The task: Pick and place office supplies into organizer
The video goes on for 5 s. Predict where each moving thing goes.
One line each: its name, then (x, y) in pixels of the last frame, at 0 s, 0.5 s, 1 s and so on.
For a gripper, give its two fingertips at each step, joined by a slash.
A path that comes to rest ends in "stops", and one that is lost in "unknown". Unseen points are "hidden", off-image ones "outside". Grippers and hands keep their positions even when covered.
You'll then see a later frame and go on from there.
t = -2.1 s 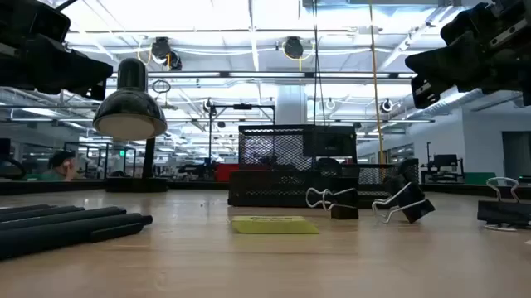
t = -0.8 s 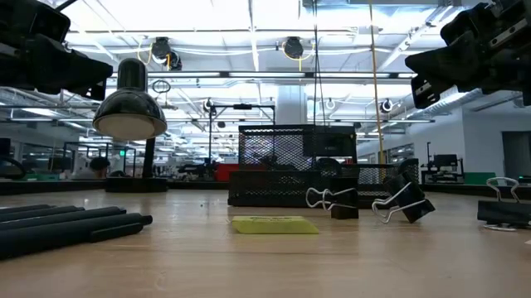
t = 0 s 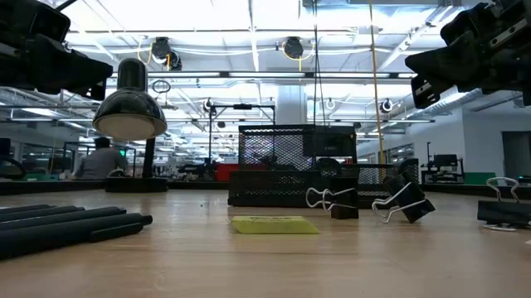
robot's left gripper: (113, 71)/(108, 69) (113, 71)/(108, 69) (113, 71)/(108, 69) (113, 71)/(108, 69) (113, 71)/(108, 69) (113, 71)/(108, 69) (113, 71)/(108, 69) (119, 34)/(115, 31) (123, 15)/(120, 11) (134, 41)/(133, 38) (134, 41)/(132, 38)
robot's right gripper: (408, 78)/(408, 78) (409, 78)/(409, 78) (408, 70)/(408, 70) (408, 70)/(408, 70) (408, 68)/(408, 68) (408, 56)/(408, 56) (408, 52)/(408, 52) (412, 22)/(412, 22) (358, 20)/(350, 31) outside (462, 66)/(432, 92)

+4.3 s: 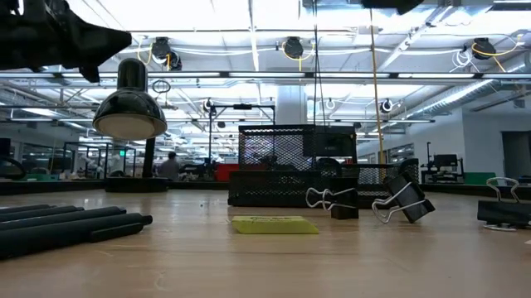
black binder clip: (504, 209) (504, 209) (504, 209) (504, 209) (503, 209) (501, 208) (498, 203) (459, 151) (290, 88) (281, 137) (280, 164)
robot's right gripper: outside/(369, 1) (512, 12)/(454, 52) (443, 111)/(428, 128) (479, 156)/(464, 167) (499, 176)/(490, 180) (487, 183)/(481, 184) (487, 194)/(485, 194) (426, 124)/(426, 124) (293, 79)/(293, 79) (279, 131)/(279, 131) (284, 148)/(284, 148)

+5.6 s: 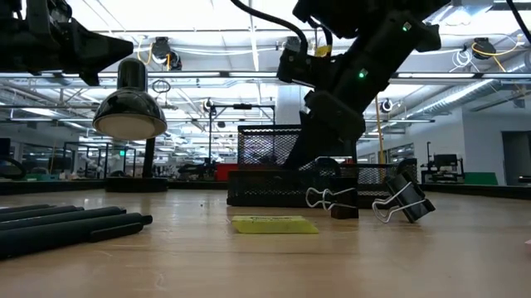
black binder clip: (287, 178) (287, 186) (287, 190) stops
black binder clip: (338, 203) (338, 203) (338, 203) (338, 203) (338, 203) (338, 203) (338, 203) (357, 203) (360, 203) (360, 203) (364, 203)
robot's right gripper: (289, 165)/(289, 165) (288, 167)/(288, 166) (285, 144)/(287, 143) (285, 90)/(285, 98) (299, 122)/(294, 131) (307, 139)/(299, 147) (321, 163)/(303, 168) (329, 190)/(313, 190) (316, 138)/(308, 142) (326, 162)/(320, 164) (334, 176)/(328, 177)

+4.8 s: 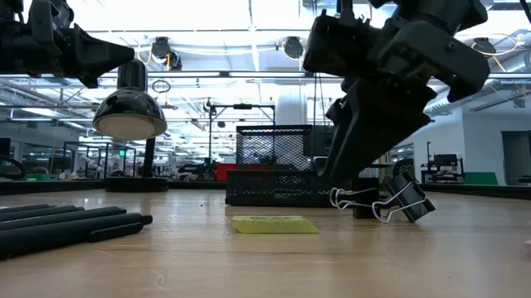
black binder clip: (360, 203) (369, 203) (376, 201) (376, 200) (376, 200) (377, 200) (339, 170) (302, 139) (265, 108) (263, 145) (265, 171)
black binder clip: (407, 199) (407, 199) (407, 199) (408, 199) (410, 199) (410, 199) (413, 200) (416, 200) stops
robot's right gripper: (334, 172)/(327, 173) (336, 182)/(330, 182) (333, 139)/(326, 146) (402, 162)/(396, 170) (365, 150)/(360, 158) (368, 170)/(358, 175) (364, 172)/(360, 174) (340, 162)/(340, 162) (255, 92)/(255, 92) (253, 128)/(253, 128) (255, 153)/(255, 153)

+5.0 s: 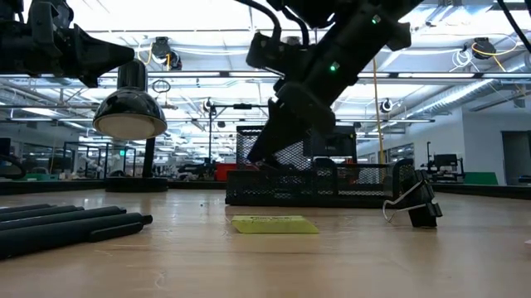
black binder clip: (265, 171) (269, 178) (272, 184) stops
black binder clip: (419, 201) (419, 201) (419, 201) (419, 201) (419, 201) (419, 201) (419, 201) (408, 200) (395, 199) (377, 204) (377, 204)
robot's right gripper: (255, 153)/(255, 153) (263, 161)/(263, 161) (262, 162)/(263, 161) (257, 118)/(259, 118) (319, 62)/(301, 72) (417, 111)/(371, 121) (450, 185)/(374, 175) (439, 213)/(383, 200) (409, 199)/(379, 192) (386, 169)/(372, 168) (394, 175)/(371, 173)

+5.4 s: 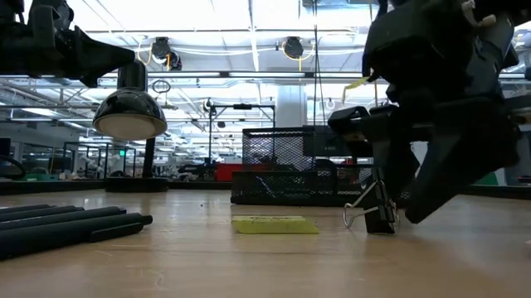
black binder clip: (292, 190) (292, 190) (292, 190) (292, 190) (292, 190) (292, 190) (297, 190) (301, 190) stops
black binder clip: (377, 204) (377, 204) (336, 139) (274, 64) (249, 100) (265, 150) (272, 164) (279, 178) (281, 184) stops
robot's right gripper: (397, 202)/(372, 199) (388, 200)/(377, 199) (362, 178)/(361, 178) (291, 55)/(291, 55) (265, 134)/(265, 134) (284, 158)/(284, 158) (296, 170)/(297, 169) (288, 143)/(290, 143) (332, 143)/(332, 143) (393, 204)/(393, 204) (394, 211)/(394, 211)

